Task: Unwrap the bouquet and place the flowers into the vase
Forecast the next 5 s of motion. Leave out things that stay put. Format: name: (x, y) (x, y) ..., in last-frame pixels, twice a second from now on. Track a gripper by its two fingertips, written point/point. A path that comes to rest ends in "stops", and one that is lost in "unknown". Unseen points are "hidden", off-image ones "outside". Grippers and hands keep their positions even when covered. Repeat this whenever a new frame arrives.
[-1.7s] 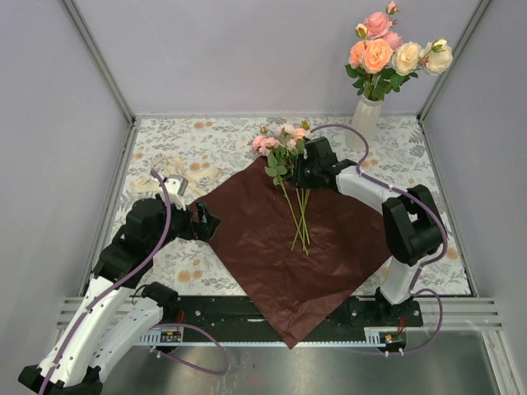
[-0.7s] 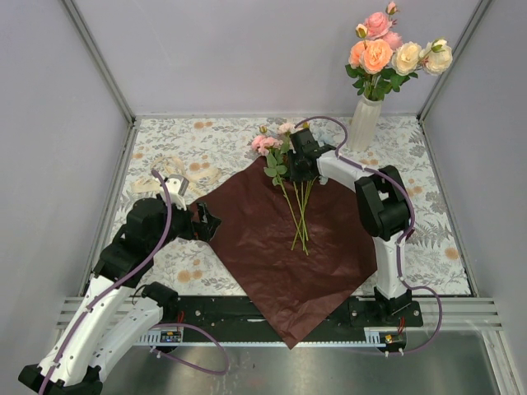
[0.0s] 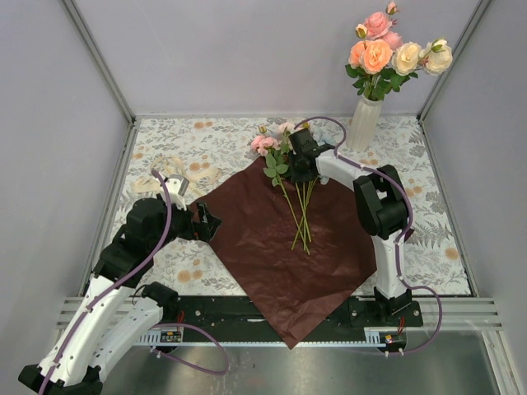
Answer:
pale pink rose stem: (295, 170) (294, 158) (293, 124) (313, 69) (388, 38) (398, 35) (397, 35) (397, 53) (397, 70) stops
robot's right gripper: (294, 181)/(300, 180) (296, 178)/(297, 178) (293, 144)/(295, 143) (319, 97)/(321, 96) (378, 52)/(380, 51) (389, 37)/(391, 37) (389, 37)/(391, 36) (384, 57)/(385, 56) (375, 88)/(386, 87) (374, 104)/(391, 107) (326, 157)/(337, 162)

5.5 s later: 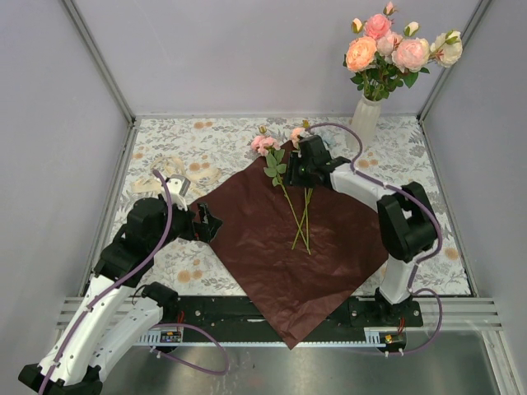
pale pink rose stem: (395, 70) (395, 70) (395, 70) (395, 70) (395, 70) (395, 70) (395, 70) (395, 70) (395, 70) (393, 70) (383, 77)
bright pink rose stem: (278, 175) (278, 175) (278, 175) (278, 175) (276, 175) (275, 166) (280, 133) (322, 90) (403, 58) (440, 40) (428, 36)
robot's right gripper: (284, 183)/(295, 184) (280, 186)/(291, 185) (280, 187)/(287, 186) (279, 186)/(286, 185) (278, 186)/(283, 186) (275, 179)/(276, 179) (279, 158)/(280, 158) (313, 125)/(314, 124) (383, 97)/(384, 97) (426, 55)/(427, 55) (413, 47)/(414, 47)

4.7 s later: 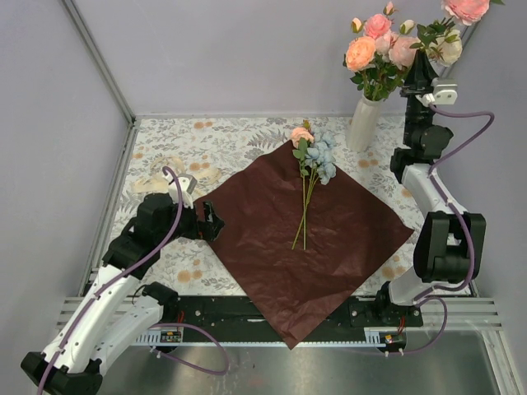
pale pink rose stem: (391, 69) (381, 78) (380, 80) (379, 82) (377, 84) (376, 83) (379, 85) (383, 87) stops
bright pink rose stem: (436, 35) (426, 35) (423, 35) (419, 37) (412, 49) (403, 61) (398, 62) (393, 64) stops
robot's right gripper: (420, 49)/(422, 49) (412, 45)/(413, 45) (416, 32)/(417, 32) (406, 47)/(407, 47) (394, 72)/(394, 72) (382, 91)/(383, 91) (375, 103)/(385, 104) (374, 122)/(384, 125) (343, 165)/(350, 170) (305, 173)/(312, 175) (301, 178)/(308, 180)

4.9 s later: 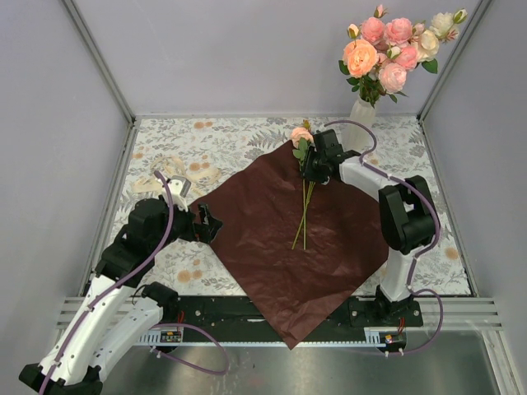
orange rose stem: (303, 173) (303, 173) (311, 149) (320, 120) (336, 92) (382, 65) (405, 53) (427, 40) (425, 41) (416, 47) (407, 51)
robot's right gripper: (300, 177)/(308, 179) (301, 182)/(306, 183) (302, 178)/(302, 178) (306, 159)/(306, 159) (328, 137)/(328, 137) (373, 103)/(373, 103) (410, 72)/(410, 72) (413, 50)/(413, 50) (405, 50)/(405, 50) (394, 65)/(394, 65) (384, 79)/(384, 79)

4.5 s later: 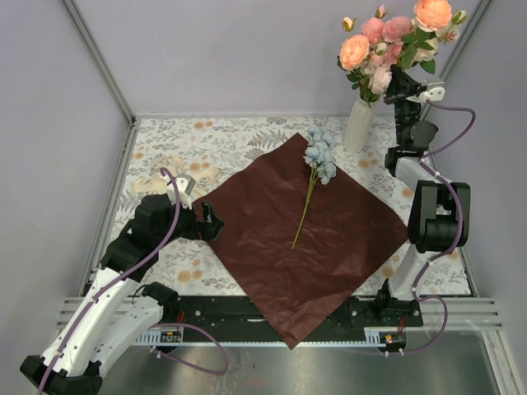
orange rose stem: (415, 47) (407, 51) (398, 56) (391, 60) stops
robot's right gripper: (394, 65)/(394, 65) (383, 80)/(383, 80) (377, 85)/(377, 85) (373, 91)/(376, 91) (374, 103)/(382, 103) (365, 144)/(370, 148) (323, 179)/(331, 186) (309, 177)/(316, 184) (305, 174)/(312, 180) (307, 175)/(310, 177) (310, 166)/(311, 166)

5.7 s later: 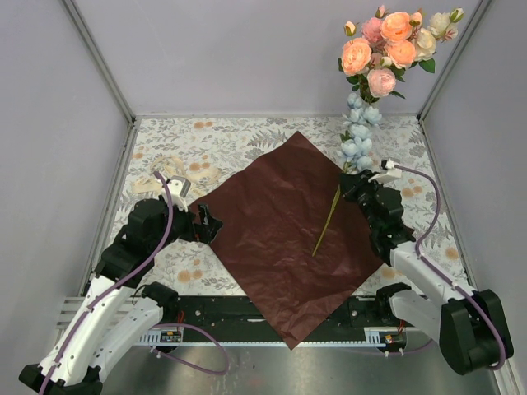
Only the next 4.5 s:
light blue flower stem: (352, 156) (407, 143) (446, 85) (455, 55) (455, 36) (438, 46) (423, 59) (415, 68) (412, 80) (408, 73)
robot's right gripper: (340, 173)/(341, 174) (384, 167)/(386, 168) (412, 116)/(415, 117) (433, 65)/(436, 66) (432, 42)/(435, 42) (413, 57)/(415, 57) (395, 74)/(397, 74) (387, 85)/(389, 85) (379, 96)/(380, 96) (373, 100)/(387, 104)

